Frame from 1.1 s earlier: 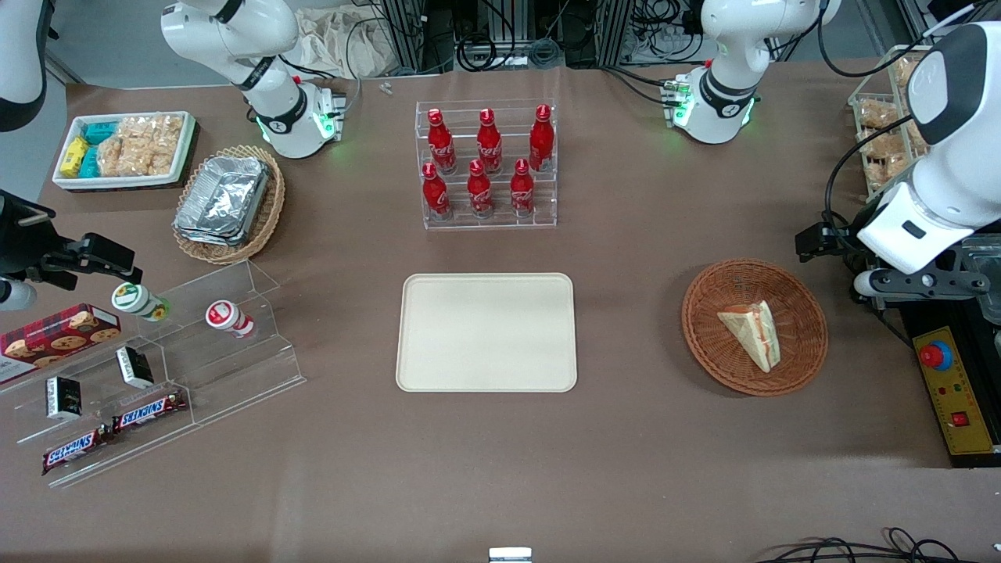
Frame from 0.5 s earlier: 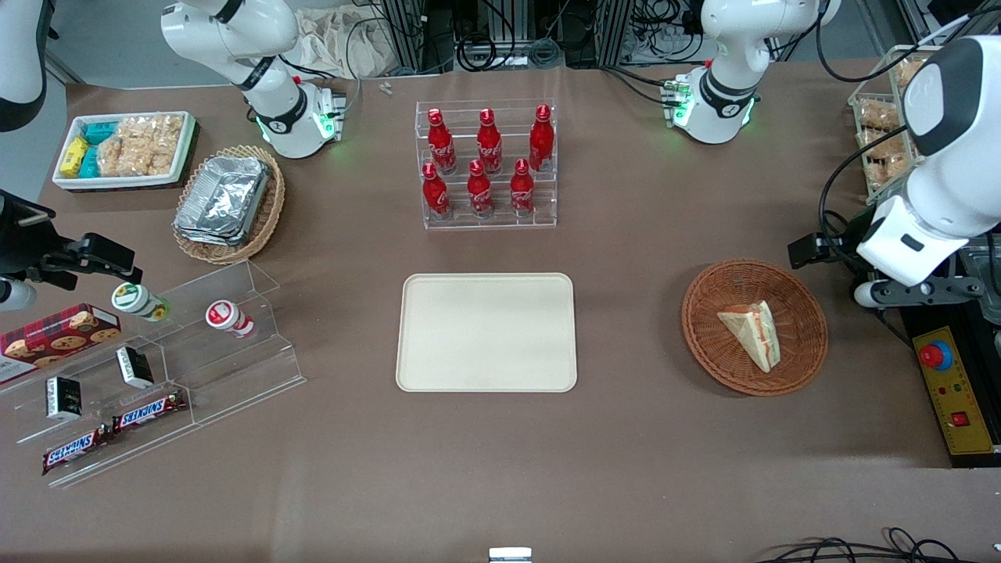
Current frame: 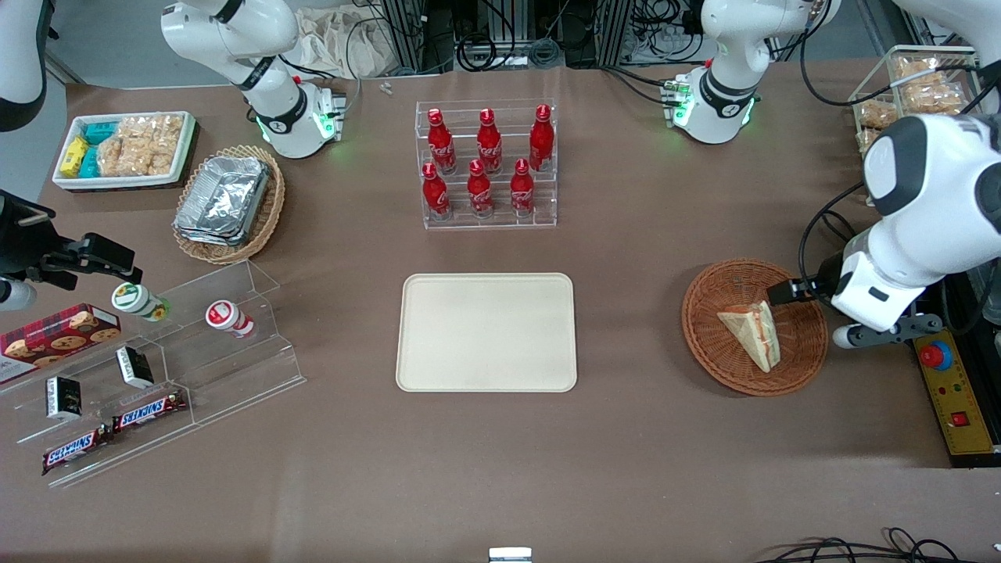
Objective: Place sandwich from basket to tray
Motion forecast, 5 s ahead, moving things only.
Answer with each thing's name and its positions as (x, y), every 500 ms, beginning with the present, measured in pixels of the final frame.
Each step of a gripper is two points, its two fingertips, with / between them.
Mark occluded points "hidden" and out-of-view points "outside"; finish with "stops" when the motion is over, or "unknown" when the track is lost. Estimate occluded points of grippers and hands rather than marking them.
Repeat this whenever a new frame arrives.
gripper: (775, 310)/(826, 300) (763, 331)/(806, 316) (755, 342)/(794, 323) (749, 344)/(786, 324) (742, 344)/(777, 323) (744, 341)/(766, 327) (753, 335)/(760, 331) (769, 335)/(776, 332) (724, 327)/(733, 326) (604, 303)/(612, 303) (556, 335)/(563, 335)

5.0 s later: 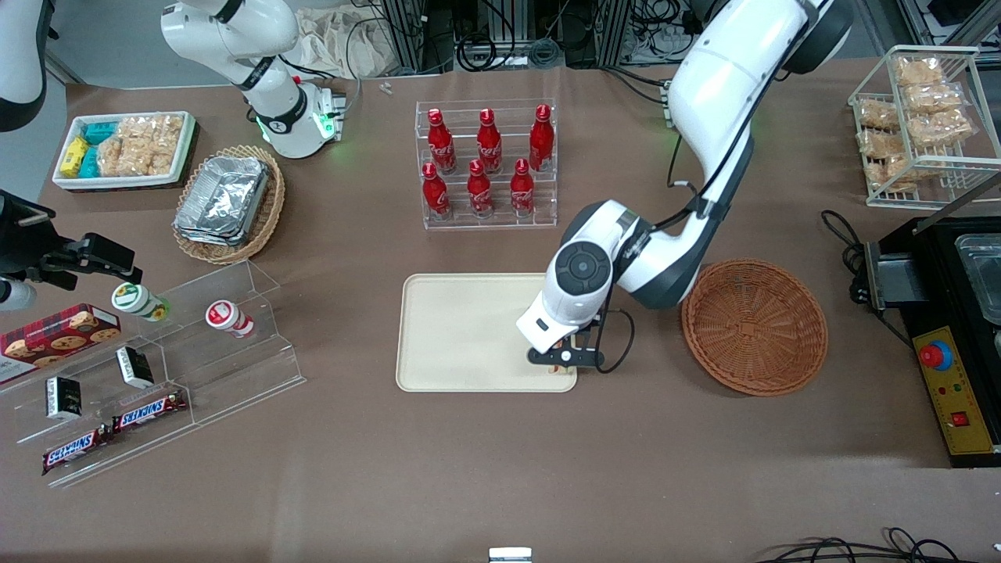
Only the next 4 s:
gripper: (556, 333)/(564, 334) (545, 336)/(552, 337) (536, 338)/(561, 338) (559, 334)/(607, 331) (651, 280)/(705, 272) (770, 250)/(830, 247) (798, 252)/(859, 248) (812, 257)/(875, 252) (803, 263)/(865, 258)

